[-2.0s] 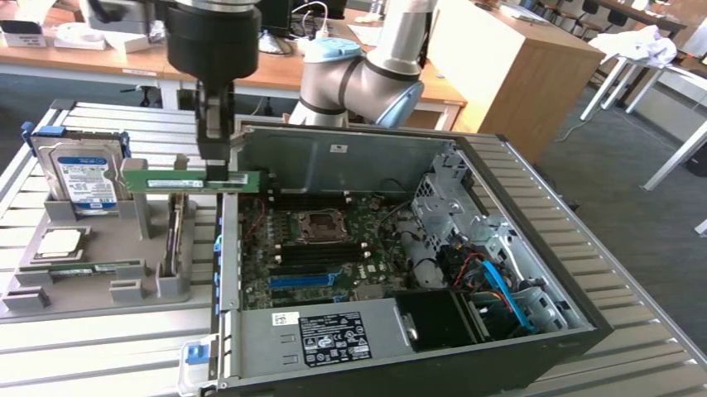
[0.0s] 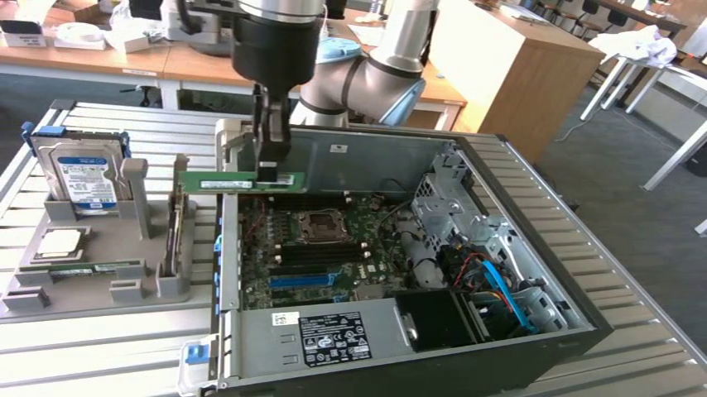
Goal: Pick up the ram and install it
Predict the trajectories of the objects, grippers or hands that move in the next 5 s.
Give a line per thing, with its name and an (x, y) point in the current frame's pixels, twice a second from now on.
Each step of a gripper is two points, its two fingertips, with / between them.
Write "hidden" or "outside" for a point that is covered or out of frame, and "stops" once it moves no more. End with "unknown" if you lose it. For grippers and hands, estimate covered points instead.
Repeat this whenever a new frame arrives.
green RAM module: (243, 183) (254, 183) (265, 183) (275, 183) (284, 183) (294, 183) (303, 183) (313, 183) (324, 184) (334, 184) (345, 184)
gripper: (265, 178)/(265, 179) (276, 178)/(276, 179) (287, 178)/(287, 180) (296, 179)/(297, 180) (307, 179)/(307, 180) (316, 179)/(317, 180) (325, 179)/(325, 181) (333, 180)/(333, 181) (344, 180)/(344, 181) (354, 180)/(355, 181) (364, 180)/(364, 182)

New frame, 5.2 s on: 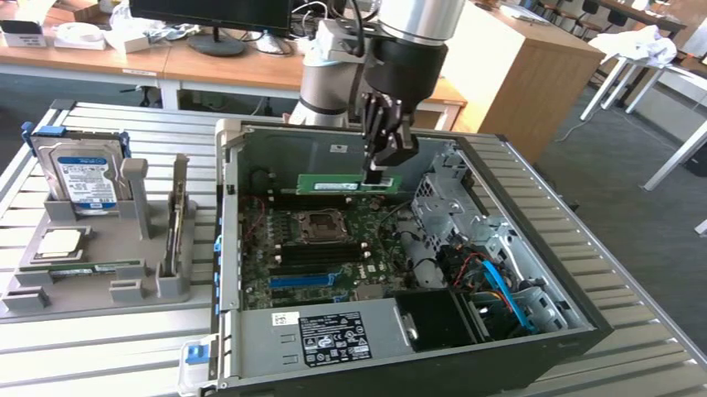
green RAM module: (349, 184) (351, 185) (353, 186) (355, 187) (355, 189) (354, 192) (354, 194) stops
gripper: (368, 181)/(368, 182) (376, 181)/(377, 182) (376, 181)/(377, 182) (376, 182)/(377, 183) (375, 186)/(375, 187) (374, 190)/(374, 191) (373, 192)/(373, 193) stops

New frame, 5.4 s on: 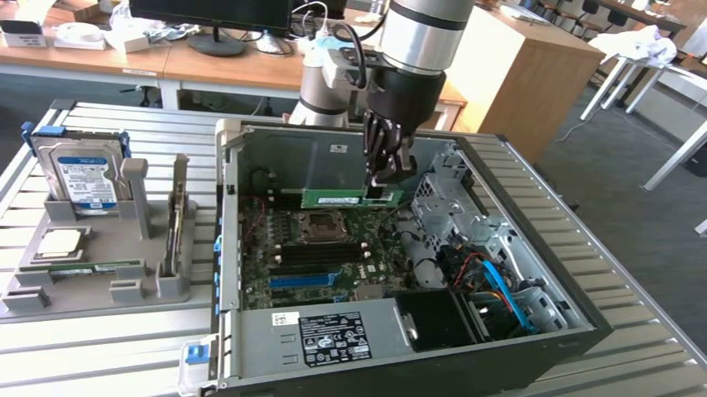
gripper: (371, 196)/(371, 197) (369, 194)/(370, 195) (368, 192)/(368, 193) (366, 189)/(366, 190) (364, 186)/(364, 187) (364, 185)/(364, 186) (363, 187)/(363, 188) (361, 190)/(362, 191) (359, 194)/(359, 196) stops

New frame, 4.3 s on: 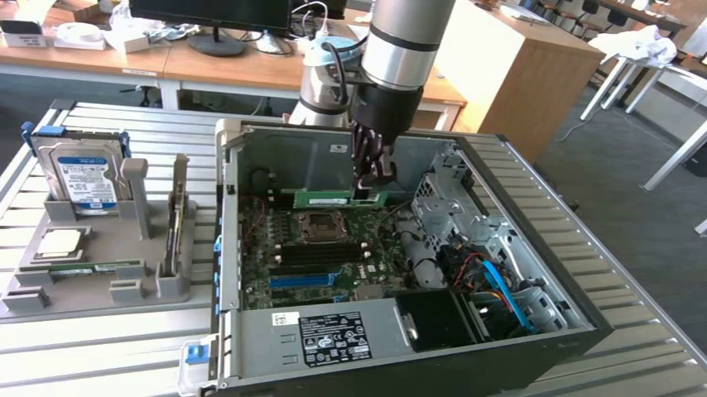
green RAM module: (340, 200) (339, 201) (339, 202) (338, 203) (338, 206) (336, 208) (336, 212) (335, 215) stops
gripper: (358, 197)/(358, 198) (357, 199)/(357, 200) (357, 199)/(357, 200) (356, 200)/(357, 201) (355, 202)/(356, 203) (354, 206)/(354, 207) (353, 209)/(353, 210) (352, 212)/(352, 213) stops

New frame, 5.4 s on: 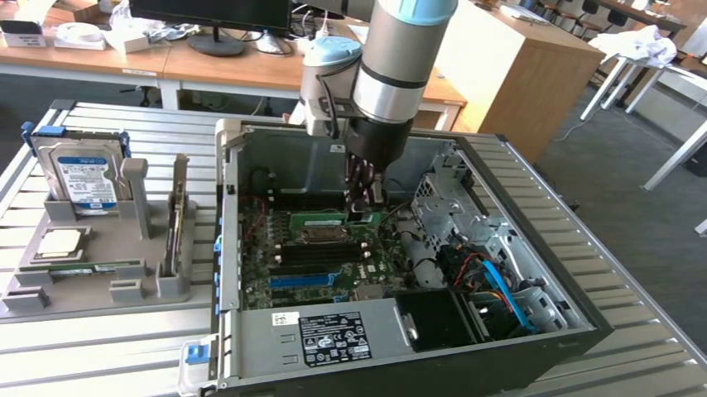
green RAM module: (335, 222) (335, 223) (335, 225) (335, 227) (335, 228) (334, 231) (333, 234) stops
gripper: (352, 219)/(352, 220) (352, 220)/(352, 221) (352, 221)/(352, 222) (351, 224)/(351, 225) (350, 227)/(351, 228) (349, 229)/(350, 230) (349, 232)/(349, 233) stops

